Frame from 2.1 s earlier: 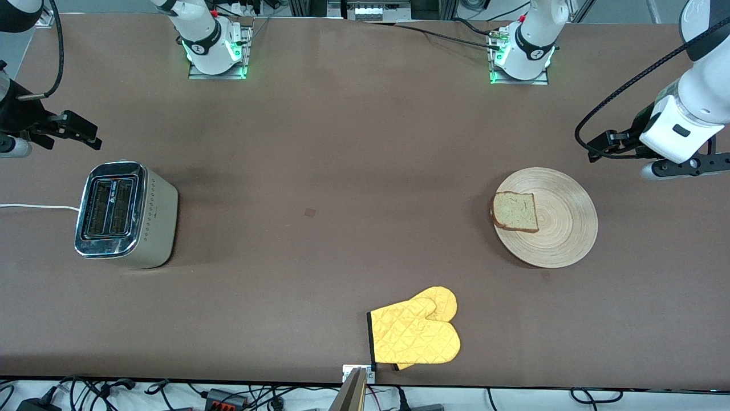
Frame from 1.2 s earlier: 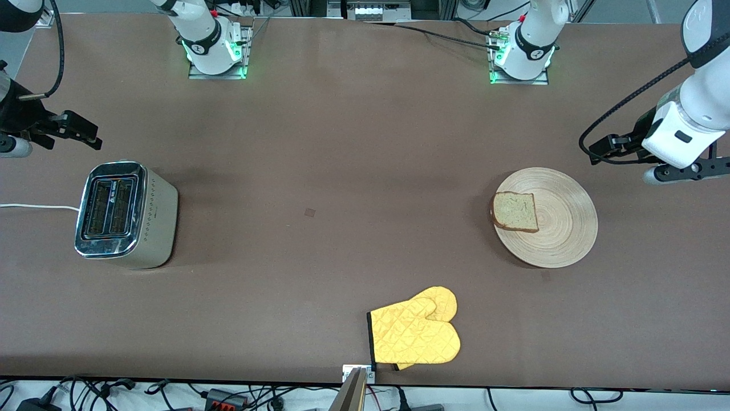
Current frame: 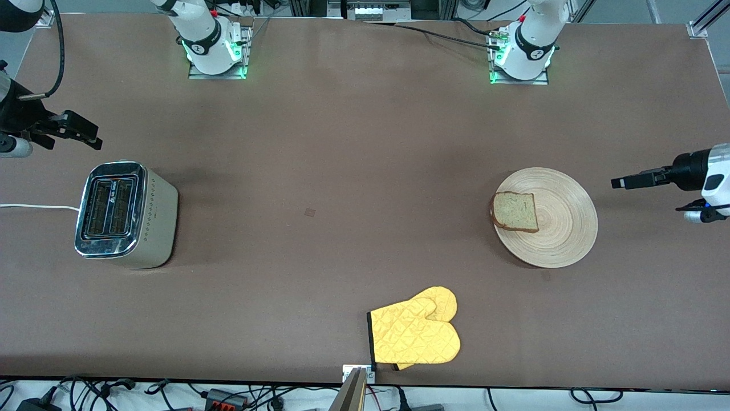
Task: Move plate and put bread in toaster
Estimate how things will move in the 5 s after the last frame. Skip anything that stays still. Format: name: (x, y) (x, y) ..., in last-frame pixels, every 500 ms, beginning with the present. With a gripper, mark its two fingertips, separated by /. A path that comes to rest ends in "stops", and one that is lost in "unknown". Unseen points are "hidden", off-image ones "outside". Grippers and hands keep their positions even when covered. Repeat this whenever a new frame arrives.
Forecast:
round wooden plate: (545, 217) (545, 217) (545, 217) (544, 217) (543, 218) (541, 218) (529, 220) (501, 224) (447, 222) (388, 219) (345, 213)
slice of bread: (514, 211) (514, 211) (514, 211) (513, 212) (512, 212) (511, 212) (497, 216) (467, 220) (414, 217) (357, 213) (314, 209)
robot's left gripper: (613, 184)/(639, 178) (605, 191)/(619, 189) (591, 198)/(600, 196) (590, 205)/(600, 203) (580, 205)/(590, 204) (573, 205)/(577, 205) (565, 205)/(566, 206) (540, 209)/(540, 209) (484, 208)/(484, 208) (428, 206)/(428, 206) (385, 199)/(385, 199)
robot's right gripper: (55, 146)/(98, 146) (55, 146)/(98, 146) (55, 146)/(98, 146) (55, 146)/(98, 146) (54, 146)/(98, 146) (54, 146)/(98, 146) (54, 146)/(98, 146) (55, 147)/(99, 147) (59, 153)/(101, 153) (94, 167)/(133, 165) (163, 190)/(199, 183)

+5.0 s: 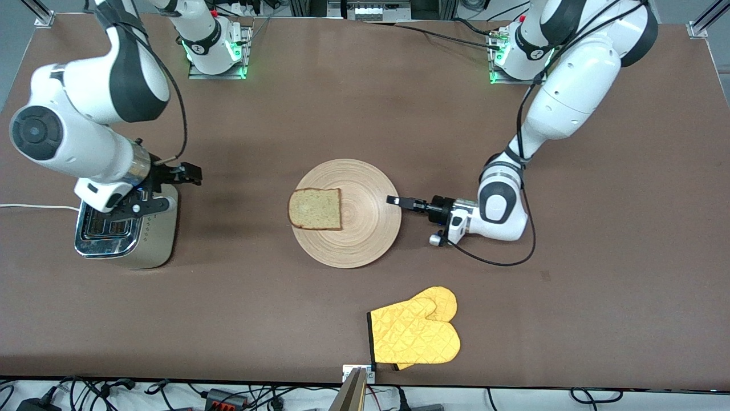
slice of bread: (315, 209) (306, 210) (306, 208) (306, 208) (306, 208) (306, 208) (307, 208) (307, 208) (261, 202) (213, 197) (165, 191)
robot's left gripper: (387, 199)/(388, 199) (372, 198)/(373, 198) (375, 201)/(379, 202) (417, 207)/(420, 208) (474, 206)/(479, 208) (542, 200)/(551, 204) (577, 193)/(602, 200) (588, 193)/(631, 204) (600, 186)/(646, 196) (584, 167)/(627, 172) (582, 158)/(624, 161)
robot's right gripper: (160, 188)/(196, 182) (182, 197)/(216, 191) (207, 201)/(238, 197) (226, 209)/(255, 205) (255, 211)/(278, 210) (264, 211)/(285, 210) (269, 210)/(285, 209) (280, 209)/(282, 209) (280, 210)/(282, 210) (213, 196)/(215, 196) (135, 184)/(137, 184)

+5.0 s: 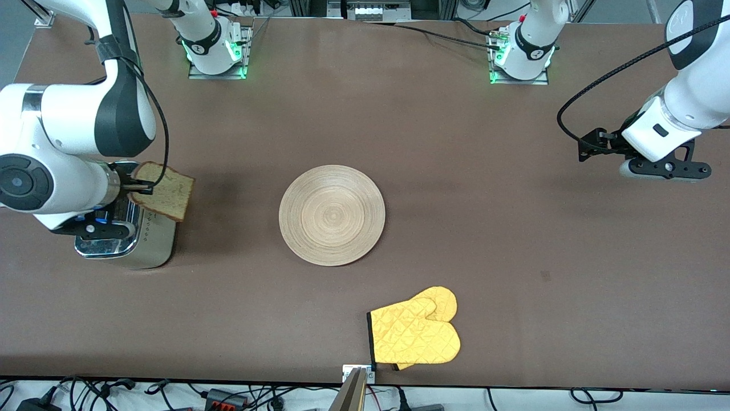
slice of bread: (162, 191) (108, 189) (99, 198) (105, 202) (109, 203) stops
robot's left gripper: (582, 158)/(624, 161) (585, 161)/(627, 161) (598, 163)/(640, 161) stops
robot's right gripper: (131, 184)/(132, 184) (62, 179)/(64, 179) (65, 194)/(67, 194) (69, 196)/(71, 196) (75, 199)/(78, 199) (83, 200)/(85, 200) (76, 202)/(105, 202) (71, 199)/(120, 200) (72, 199)/(117, 201) (66, 199)/(110, 201) (40, 205)/(83, 209)

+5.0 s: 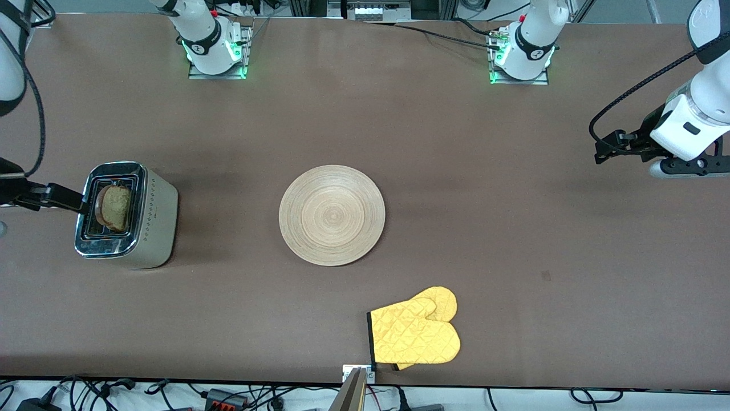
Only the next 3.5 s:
robot's right gripper: (42, 206)/(85, 209) (41, 192)/(84, 195) (53, 166)/(96, 169) (49, 157)/(93, 160) stops

